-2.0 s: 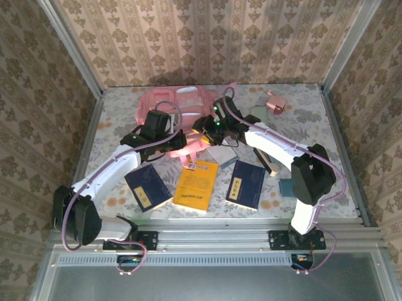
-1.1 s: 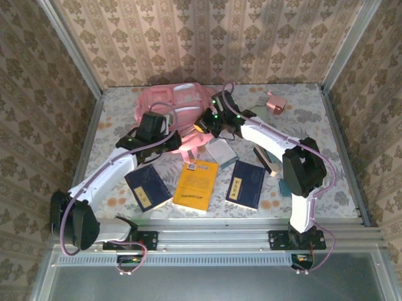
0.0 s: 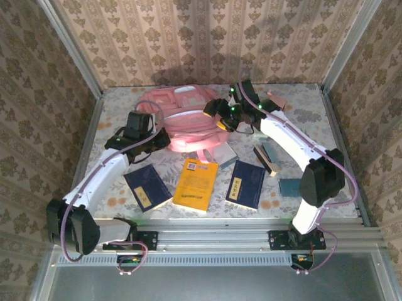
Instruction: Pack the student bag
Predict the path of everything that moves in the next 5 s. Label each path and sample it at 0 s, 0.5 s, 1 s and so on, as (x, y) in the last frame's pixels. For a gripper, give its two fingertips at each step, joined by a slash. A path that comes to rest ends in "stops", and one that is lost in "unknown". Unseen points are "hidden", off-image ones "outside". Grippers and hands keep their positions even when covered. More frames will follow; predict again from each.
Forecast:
robot's left gripper: (167, 140)/(168, 140) (181, 141)/(182, 140) (183, 141)/(183, 141) (171, 138)/(172, 138) (154, 136)/(155, 135) (132, 132)/(139, 126) (154, 147)/(163, 144) (172, 183)/(182, 183) (177, 182)/(187, 181) (182, 183)/(190, 181) (187, 184)/(195, 183)
robot's right gripper: (205, 114)/(217, 124) (191, 124)/(200, 135) (191, 131)/(191, 131) (197, 127)/(197, 127) (197, 124)/(198, 125) (189, 119)/(190, 119) (182, 127)/(196, 128) (213, 172)/(227, 173) (204, 181)/(216, 186) (205, 179)/(218, 184) (205, 177)/(215, 181)

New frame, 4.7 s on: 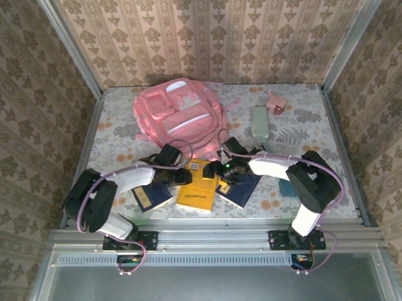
yellow book: (198, 185) (203, 184) (206, 183) (207, 182) (205, 170) (201, 158) (199, 153) (201, 154) (202, 147) (204, 138) (202, 124)
dark blue book with yellow label: (241, 183) (245, 182) (247, 181) stops
robot's left gripper: (183, 183)/(191, 182) (190, 185)/(197, 184) (190, 186)/(198, 185) (180, 173)/(188, 171) (181, 168)/(189, 165) (193, 151)/(196, 147) (194, 148)/(195, 147) (196, 147)/(197, 146) (199, 151)/(200, 151) (199, 140)/(200, 139) (191, 120)/(192, 120)
robot's right gripper: (203, 179)/(216, 183) (205, 175)/(214, 179) (200, 177)/(211, 182) (212, 176)/(213, 177) (209, 163)/(210, 163) (207, 149)/(208, 150) (208, 147)/(220, 153) (205, 148)/(207, 150) (212, 150)/(213, 150) (216, 149)/(222, 153) (217, 138)/(218, 147)

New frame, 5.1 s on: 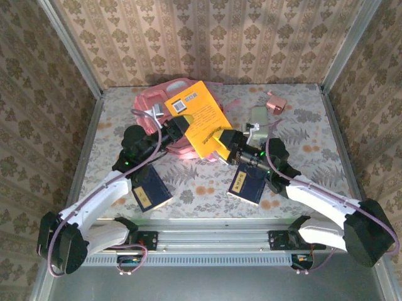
yellow book: (201, 121) (201, 114) (202, 112) (219, 129) (236, 147) (242, 151) (240, 151) (239, 147) (231, 135) (221, 125) (209, 118)
small grey notebook: (223, 152) (223, 152) (223, 152) hidden hidden (223, 152) (223, 152) (223, 152) (226, 151) (229, 150) (231, 149)
robot's left gripper: (191, 119)/(192, 118) (192, 113)/(192, 112) (192, 114)/(192, 113) (171, 118)/(178, 113) (179, 113)/(189, 111) (193, 121)/(196, 119) (196, 126)/(199, 125) (195, 124)/(195, 124) (177, 89)/(178, 89) (197, 95)/(197, 95) (186, 82)/(186, 81)
robot's right gripper: (214, 136)/(215, 147) (215, 128)/(214, 135) (215, 124)/(215, 126) (245, 131)/(246, 132) (246, 152)/(248, 153) (252, 155)/(254, 155) (249, 154)/(252, 155) (250, 153)/(252, 154) (243, 141)/(245, 143) (228, 125)/(230, 127) (219, 125)/(221, 127)

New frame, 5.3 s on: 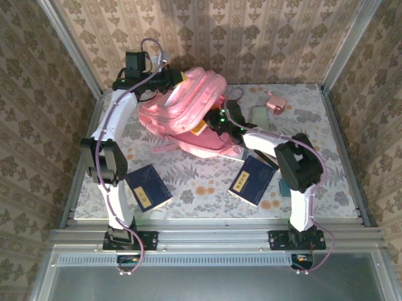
pink backpack: (187, 113) (187, 109) (178, 109) (182, 117) (177, 115) stops
yellow book: (196, 114) (179, 113) (169, 113) hidden hidden hidden hidden hidden hidden hidden hidden
dark blue book with yellow label: (252, 181) (252, 181) (252, 181) (252, 181) (252, 181) (252, 181) (253, 181) (253, 182) (247, 176) (231, 160) (214, 144)
robot's left gripper: (186, 80)/(187, 79) (174, 72)/(175, 72) (169, 74)/(169, 74) (186, 103)/(190, 101) (223, 134)/(232, 136) (235, 167)/(244, 170) (237, 170)/(246, 172) (245, 174)/(251, 175) (242, 170)/(242, 170) (211, 139)/(212, 139) (203, 141)/(203, 141)
robot's right gripper: (202, 117)/(204, 119) (179, 107)/(192, 118) (198, 112)/(213, 119) (243, 143)/(260, 145) (262, 174)/(279, 182) (259, 176)/(273, 187) (258, 176)/(271, 187) (257, 175)/(269, 186) (257, 172)/(270, 184) (243, 157)/(256, 161) (224, 152)/(234, 155)

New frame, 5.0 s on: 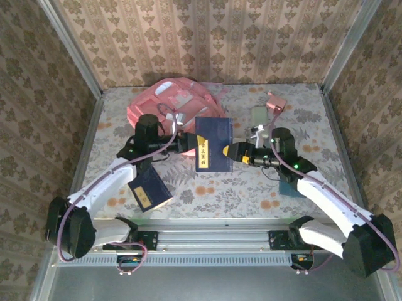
dark blue book with yellow label: (214, 144) (217, 147) (220, 150) (218, 149) (218, 148) (218, 148) (217, 145) (210, 134) (206, 126) (204, 123) (215, 124)
robot's left gripper: (203, 141)/(203, 141) (204, 145)/(206, 144) (199, 149)/(203, 146) (201, 153)/(206, 151) (210, 151)/(212, 151) (211, 149)/(211, 149) (213, 149)/(213, 149) (198, 135)/(198, 134) (201, 130)/(201, 130) stops
robot's right gripper: (224, 152)/(234, 155) (218, 148)/(219, 148) (221, 150)/(222, 151) (219, 149)/(220, 149) (217, 149)/(218, 149) (218, 148)/(218, 149) (219, 148)/(220, 149) (221, 147)/(226, 151) (220, 138)/(225, 144) (214, 133)/(217, 138) (215, 132)/(215, 133)

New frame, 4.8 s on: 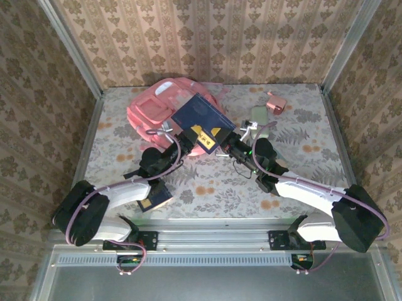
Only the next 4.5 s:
pink backpack: (177, 115) (177, 115) (177, 115) (177, 115) (178, 115) (179, 116) (182, 116) (180, 112) (186, 114) (187, 113)
dark blue book with yellow label: (203, 124) (233, 125) (236, 144) (239, 153) (241, 154) (242, 154) (244, 152) (240, 149) (224, 131) (199, 117)
robot's left gripper: (200, 129)/(200, 128) (195, 132)/(199, 128) (183, 123)/(191, 121) (186, 116)/(194, 114) (195, 120)/(200, 119) (199, 125)/(202, 125) (185, 97)/(186, 97) (178, 84)/(178, 84) (184, 86)/(185, 86) (185, 82)/(185, 81)
robot's right gripper: (213, 131)/(213, 132) (240, 134)/(240, 135) (246, 153)/(247, 153) (245, 157)/(246, 158) (247, 157)/(248, 157) (249, 157)/(250, 157) (253, 156)/(254, 157) (248, 153)/(249, 154) (231, 133)/(232, 134) (200, 116)/(201, 118)

